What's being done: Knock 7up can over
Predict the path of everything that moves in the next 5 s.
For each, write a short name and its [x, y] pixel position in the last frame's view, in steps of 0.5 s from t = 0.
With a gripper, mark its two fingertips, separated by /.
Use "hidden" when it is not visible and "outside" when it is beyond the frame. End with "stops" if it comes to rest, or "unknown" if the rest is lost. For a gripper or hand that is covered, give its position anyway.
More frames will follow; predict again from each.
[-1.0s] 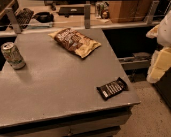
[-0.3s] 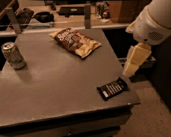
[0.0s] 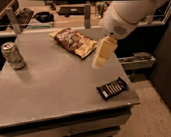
7up can: [13, 56] [13, 56] [13, 56] [13, 56] [13, 56] [13, 56] [13, 56] [17, 50] [27, 38] [37, 36] [43, 48]
robot gripper: [95, 67]/[100, 24] [69, 63]/[77, 24] [66, 61]/[75, 23] [44, 63]/[56, 31] [26, 67]/[39, 37] [9, 71]/[23, 42] [4, 70]/[17, 45] [12, 57]/[17, 47] [23, 45]/[28, 35] [34, 44]/[40, 33] [43, 56]/[46, 43]

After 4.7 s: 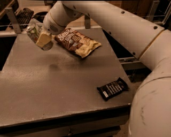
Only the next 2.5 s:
7up can: [40, 37] [45, 53] [50, 65] [50, 71] [50, 73] [50, 73]
robot gripper: [37, 45]/[42, 34] [46, 61]/[49, 48] [53, 73]/[53, 59] [56, 80]/[54, 57] [61, 78]/[58, 52] [66, 73]/[65, 45]

